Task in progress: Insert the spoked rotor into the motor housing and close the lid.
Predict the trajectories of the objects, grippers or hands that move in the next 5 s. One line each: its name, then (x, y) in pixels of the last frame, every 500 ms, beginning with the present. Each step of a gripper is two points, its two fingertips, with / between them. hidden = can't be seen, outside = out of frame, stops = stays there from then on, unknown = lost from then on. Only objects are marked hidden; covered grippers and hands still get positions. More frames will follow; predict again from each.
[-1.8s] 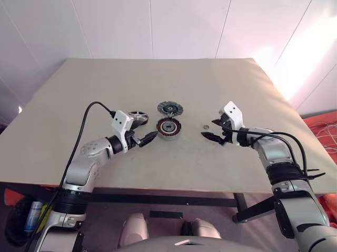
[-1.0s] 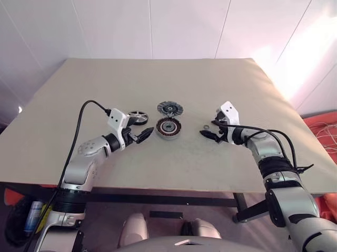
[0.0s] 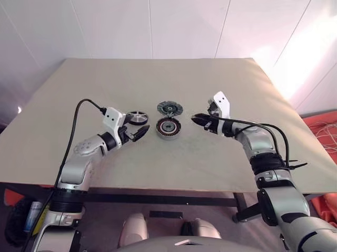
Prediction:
small metal ring: (193, 118) hidden hidden (168, 126) stops
right gripper: (191, 119)/(194, 115) (169, 123)/(172, 120) (163, 125)/(166, 122) (166, 126)/(169, 123) (166, 127)/(169, 123) (166, 129)/(172, 119) (170, 129)/(175, 119) (172, 124)/(174, 121) (171, 121)/(173, 120) stops

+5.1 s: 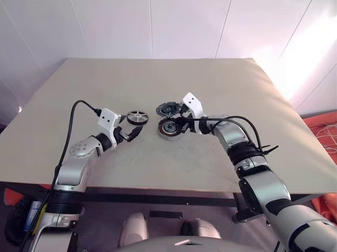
left gripper: (143, 126)/(127, 115) (143, 126)/(127, 115) (143, 125)/(127, 115) (143, 125)/(126, 115) (143, 124)/(126, 115) (142, 124)/(126, 115) (142, 124)/(126, 114) (142, 124)/(126, 114) (138, 125)/(122, 116) (126, 125)/(109, 122) (134, 120)/(123, 122)
right gripper: (173, 122)/(175, 120) (172, 123)/(173, 121) (171, 123)/(172, 121) (171, 120)/(173, 118) (169, 119)/(170, 118) (169, 122)/(170, 120) (169, 122)/(170, 120) (166, 123)/(168, 121) (168, 124)/(169, 122) (174, 117)/(176, 116) (178, 116)/(179, 114)

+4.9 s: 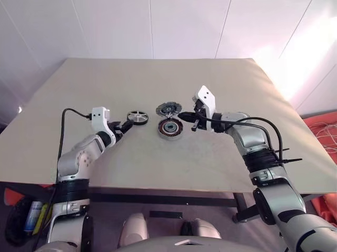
spoked rotor: (137, 118) (138, 118) (139, 119) (140, 120) (141, 123) (159, 129) (175, 126) (175, 123) (174, 121) (173, 121) (173, 124)
left gripper: (133, 121)/(121, 122) (136, 118)/(131, 120) (139, 117)/(136, 120) (141, 117)/(138, 121) (141, 119)/(139, 123) (160, 125)/(157, 129) (175, 123)/(173, 127) (176, 118)/(174, 123) (174, 115)/(173, 120) (174, 115)/(172, 120) (176, 113)/(171, 119)
right gripper: (177, 116)/(179, 114) (178, 115)/(179, 113) (179, 113)/(181, 112) (182, 112)/(183, 110) (188, 111)/(190, 109) (198, 111)/(199, 110) (199, 112)/(200, 111) stops

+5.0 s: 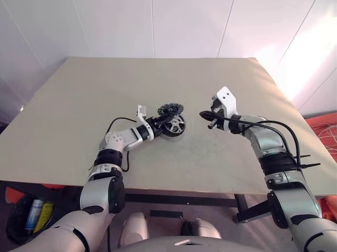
left gripper: (176, 113)/(171, 119) (173, 109)/(170, 113) (158, 112)/(155, 116) (150, 122)/(148, 125) (156, 133)/(154, 135) (157, 133)/(154, 135) (157, 133)/(154, 135) (156, 133)/(153, 135) (156, 133)/(153, 134) (155, 132)/(148, 131) (158, 127)/(148, 123)
right gripper: (199, 114)/(201, 112) (199, 114)/(200, 112) (186, 120)/(188, 119) (173, 125)/(175, 123) (166, 124)/(168, 122) (168, 124)/(170, 122) (170, 124)/(171, 122) (170, 117)/(171, 115) (170, 120)/(172, 118) (177, 124)/(178, 120) (184, 132)/(179, 120)

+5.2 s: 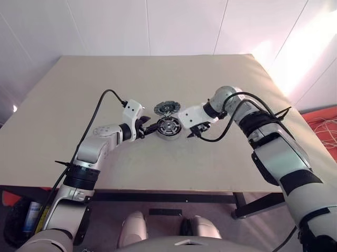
spoked rotor: (169, 126) (168, 126) (168, 125) (168, 125) (167, 125) (168, 125) (170, 124) (183, 126) (181, 129) (174, 130) (169, 132)
round motor housing: (169, 129) (168, 128) (168, 128) (168, 128) (167, 128) (168, 128) (170, 126) (183, 129) (181, 132) (174, 133) (169, 135)
round circuit board lid: (167, 108) (166, 107) (166, 107) (166, 107) (165, 108) (167, 107) (174, 106) (187, 108) (191, 110) hidden hidden
left gripper: (162, 124)/(151, 118) (161, 127)/(150, 121) (160, 129)/(150, 123) (159, 129)/(149, 122) (159, 129)/(148, 122) (160, 129)/(149, 122) (160, 129)/(149, 122) (158, 127)/(147, 121) (153, 129)/(142, 123) (151, 130)/(140, 125) (149, 128)/(138, 124)
right gripper: (187, 137)/(177, 121) (182, 132)/(174, 119) (178, 131)/(172, 120) (178, 132)/(171, 120) (177, 133)/(172, 123) (175, 131)/(172, 125) (176, 130)/(173, 126) (190, 131)/(188, 127) (183, 137)/(181, 129) (170, 138)/(171, 130) (156, 124)/(161, 116)

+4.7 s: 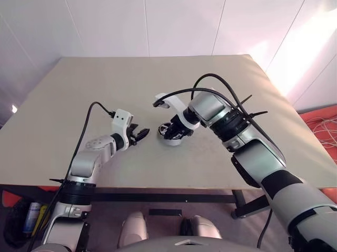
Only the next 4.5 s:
spoked rotor: (171, 131) (168, 133) (166, 135) (165, 135) (165, 135) (167, 135) stops
left gripper: (150, 129)/(138, 124) (149, 128)/(138, 124) (148, 127)/(137, 123) (155, 121)/(145, 118) (168, 119)/(160, 119) (174, 128)/(168, 127) (170, 127)/(166, 129) (166, 126)/(161, 129) (162, 129)/(158, 132) (165, 129)/(162, 133)
right gripper: (164, 139)/(166, 131) (150, 115)/(157, 107) (136, 90)/(148, 82) (164, 70)/(179, 59) (188, 77)/(204, 68) (187, 80)/(204, 73) (188, 79)/(205, 73) (186, 79)/(204, 74) stops

